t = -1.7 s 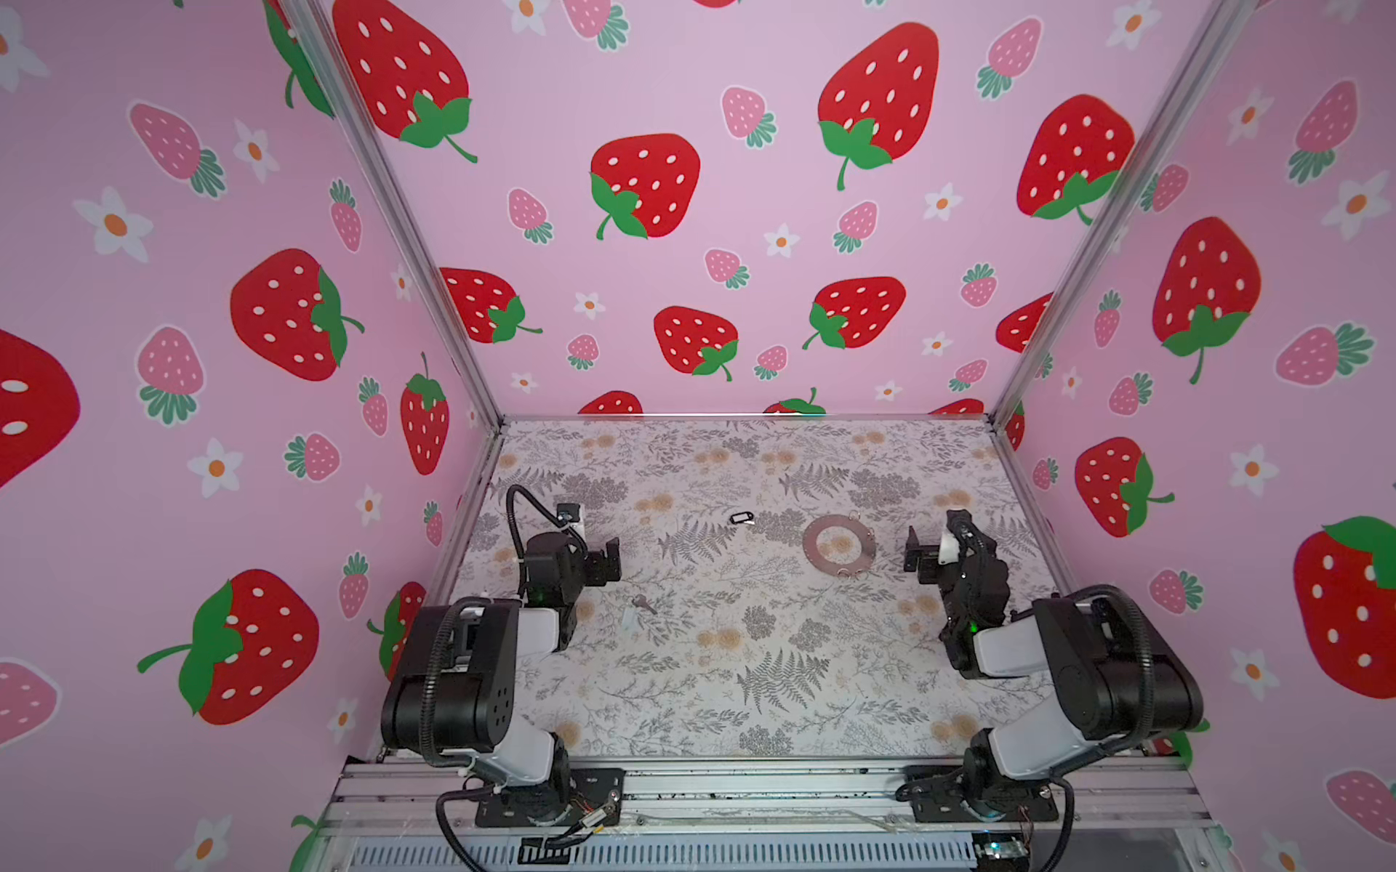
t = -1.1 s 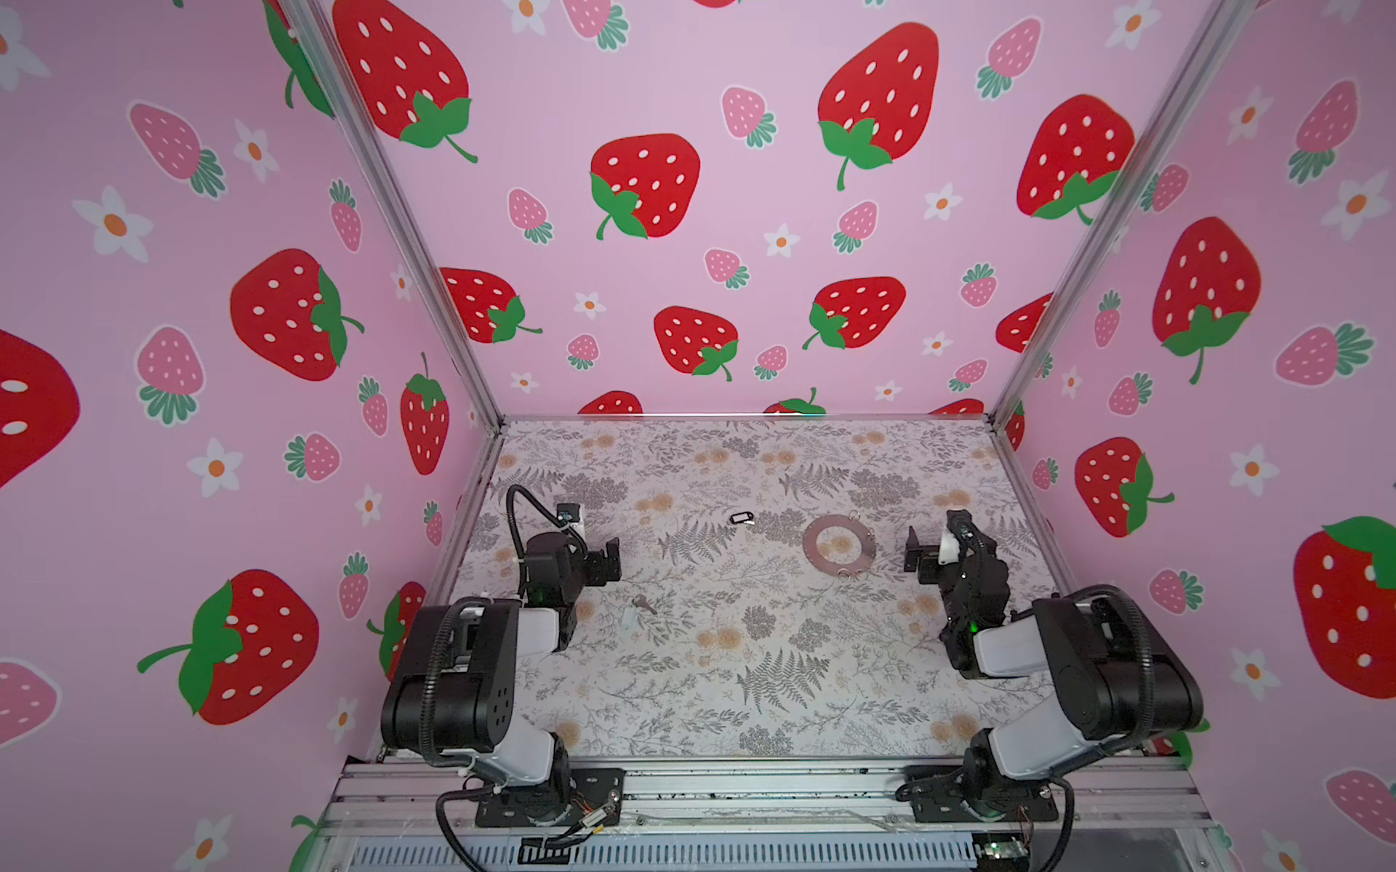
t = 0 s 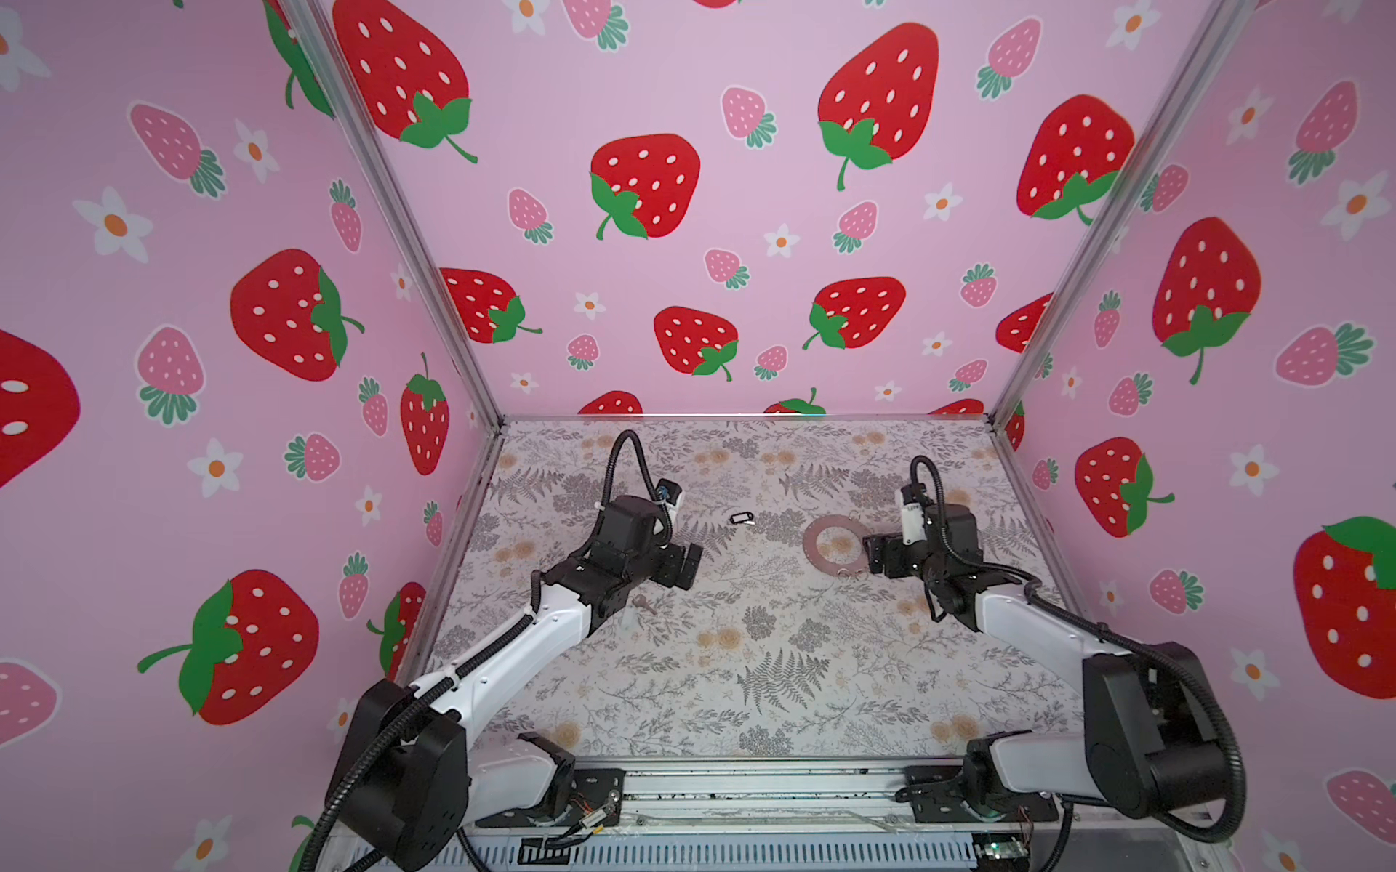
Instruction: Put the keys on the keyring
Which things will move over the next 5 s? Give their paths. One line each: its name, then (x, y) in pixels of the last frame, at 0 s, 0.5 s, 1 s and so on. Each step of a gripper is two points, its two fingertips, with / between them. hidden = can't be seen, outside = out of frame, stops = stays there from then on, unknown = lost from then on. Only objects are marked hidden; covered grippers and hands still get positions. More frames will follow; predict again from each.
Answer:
flat metal keyring disc: (838, 545) (838, 545) (838, 545) (838, 545) (838, 545) (838, 545) (838, 545) (838, 545) (837, 545) (837, 548) (819, 572)
robot's left gripper: (648, 529)/(697, 548) (655, 532)/(704, 554) (670, 533)/(716, 558) (678, 530)/(724, 556) (682, 532)/(727, 560) (688, 534)/(732, 563) (696, 534)/(739, 565) (696, 535)/(739, 566) (697, 533)/(740, 565) (695, 528)/(739, 559) (682, 533)/(722, 564)
robot's right gripper: (866, 538)/(909, 535) (831, 562)/(863, 555) (837, 563)/(853, 558) (840, 568)/(854, 564) (842, 571)/(857, 566) (844, 572)/(858, 569) (845, 575)/(856, 572) (846, 576)/(854, 574) (842, 574)/(844, 573) (839, 557)/(840, 556) (827, 545)/(827, 545)

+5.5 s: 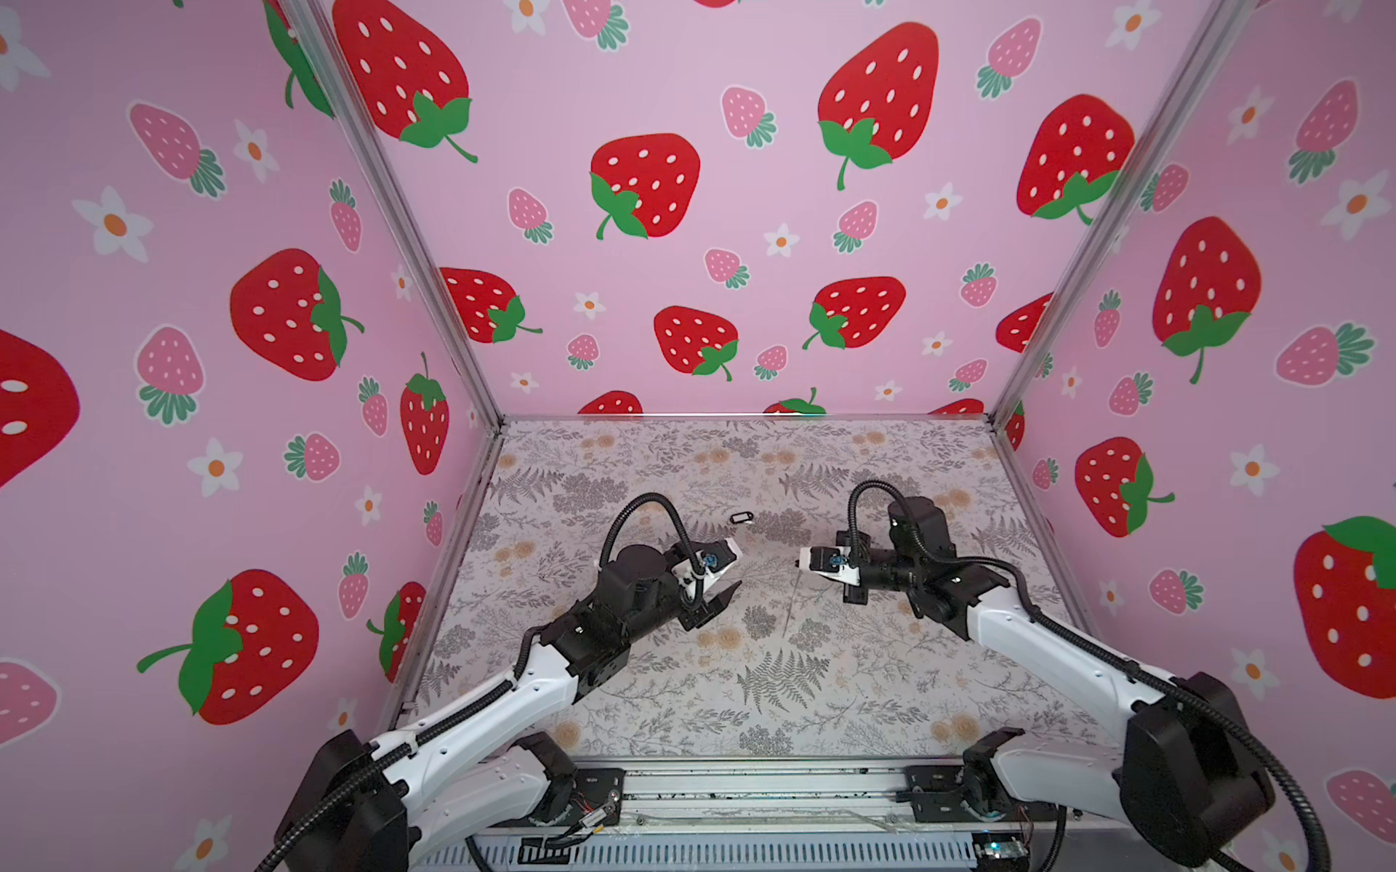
flat metal keyring disc: (794, 604) (792, 601) (785, 618) (786, 622) stops
robot's left gripper: (714, 546)/(737, 581) (745, 567)/(759, 594) (765, 580)/(774, 601) (772, 591)/(778, 607) (780, 594)/(783, 602) (779, 599)/(779, 599) (780, 604)/(780, 604) (781, 603)/(781, 603) (785, 604)/(785, 604) (784, 605)/(784, 606) (770, 593)/(773, 610)
robot's right gripper: (798, 564)/(798, 564) (784, 584)/(784, 583) (781, 591)/(781, 590) (782, 597)/(782, 597) (781, 598)/(781, 598) (793, 594)/(794, 578) (803, 596)/(804, 581) (798, 606)/(798, 595) stops

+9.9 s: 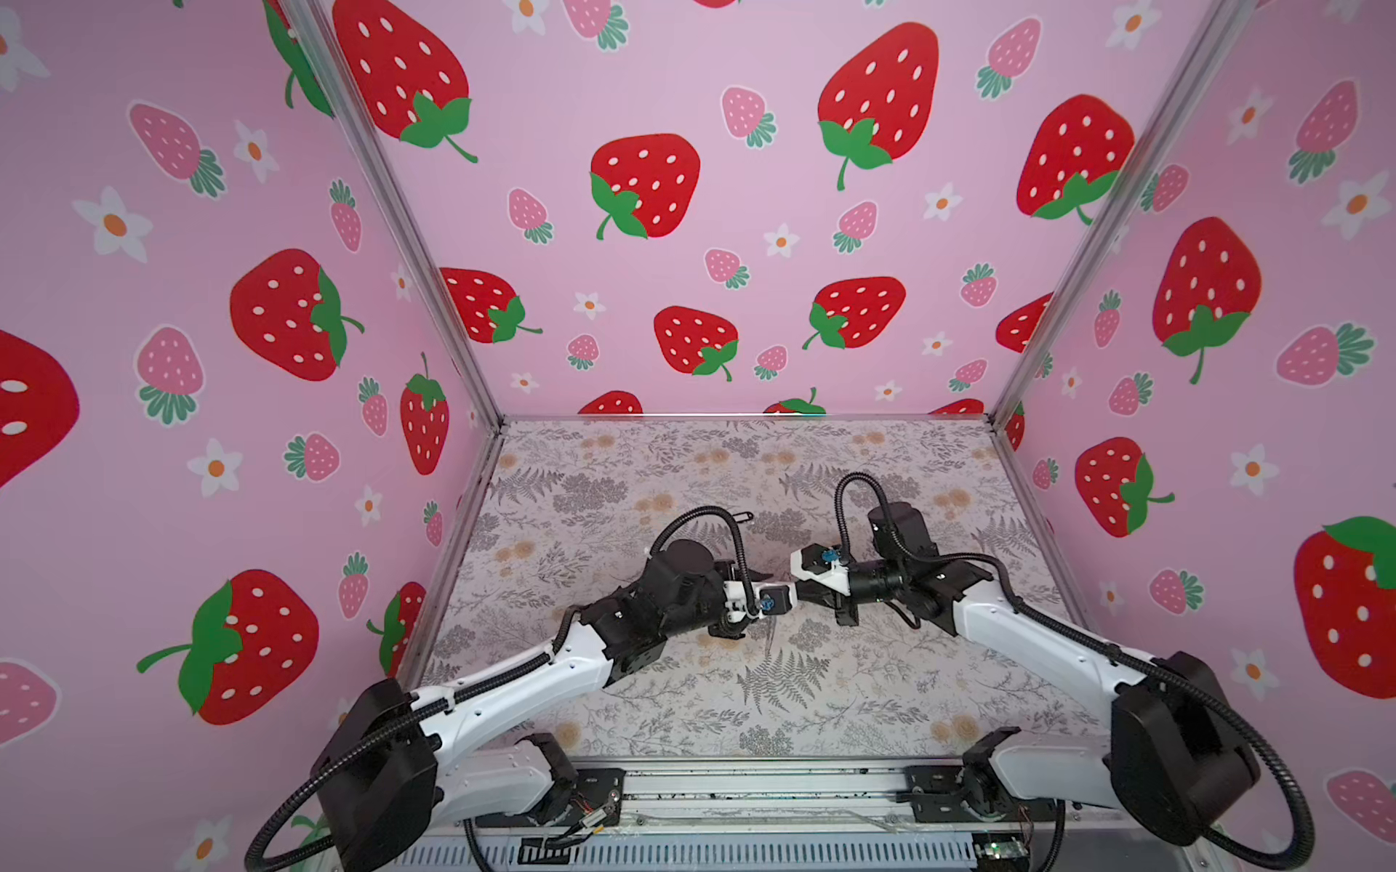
robot's right gripper: (784, 594)/(784, 593) (784, 596)/(784, 595) (784, 595)/(784, 595) (784, 590)/(784, 590) (784, 593)/(785, 592) (785, 593)/(785, 593) (787, 594)/(787, 593) (788, 596)/(788, 592) (786, 568)/(788, 551) (797, 598)/(800, 578) (793, 608)/(796, 592)

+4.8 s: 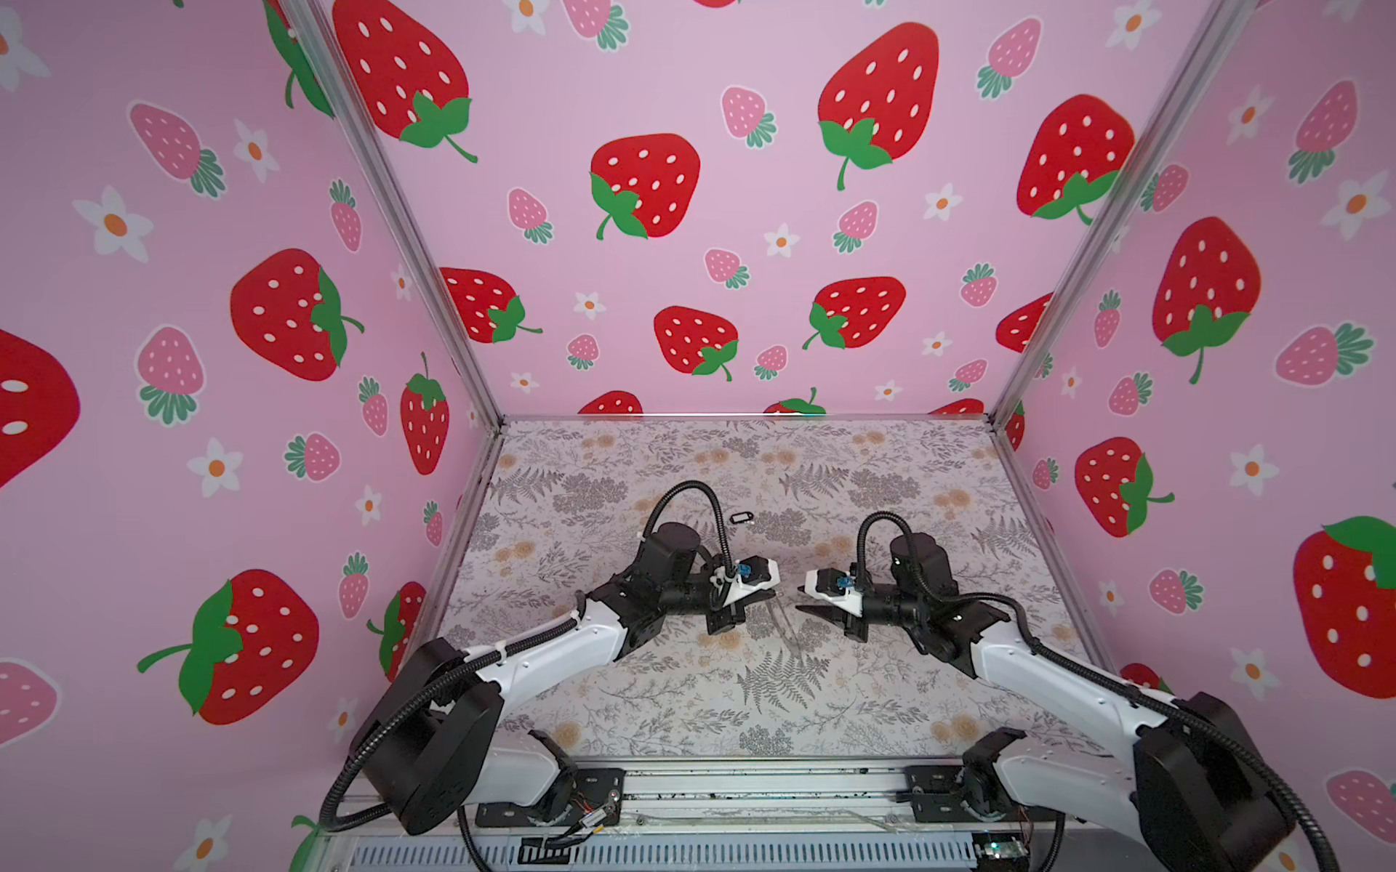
robot's right gripper: (798, 607)/(800, 591) (789, 608)/(790, 595) (788, 604)/(788, 603) (784, 588)/(784, 588) (785, 592)/(785, 591) (783, 588)/(783, 587) (777, 572)/(779, 548) (793, 580)/(797, 556) (793, 598)/(794, 584) stops

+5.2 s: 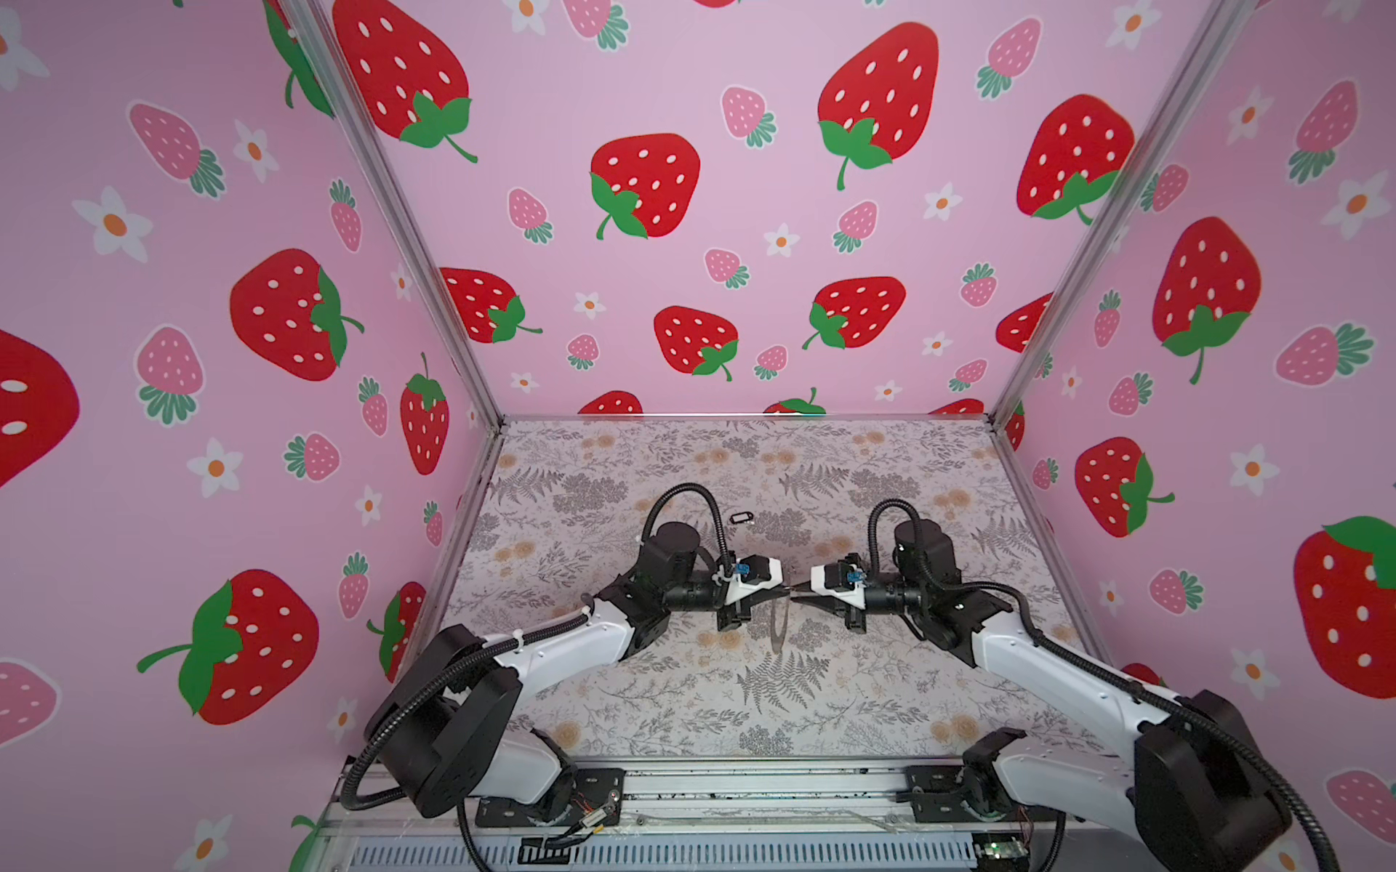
flat metal keyring disc: (779, 623) (782, 627) (784, 626) (786, 623) (789, 623) (780, 615) (760, 601) (776, 607) (780, 614) stops
robot's left gripper: (787, 591)/(787, 592) (787, 595)/(787, 596) (788, 581)/(790, 601) (782, 580)/(784, 597) (782, 583)/(783, 590) (779, 581)/(779, 582) (770, 564)/(770, 564) (777, 572)/(777, 572) (779, 579)/(779, 580) stops

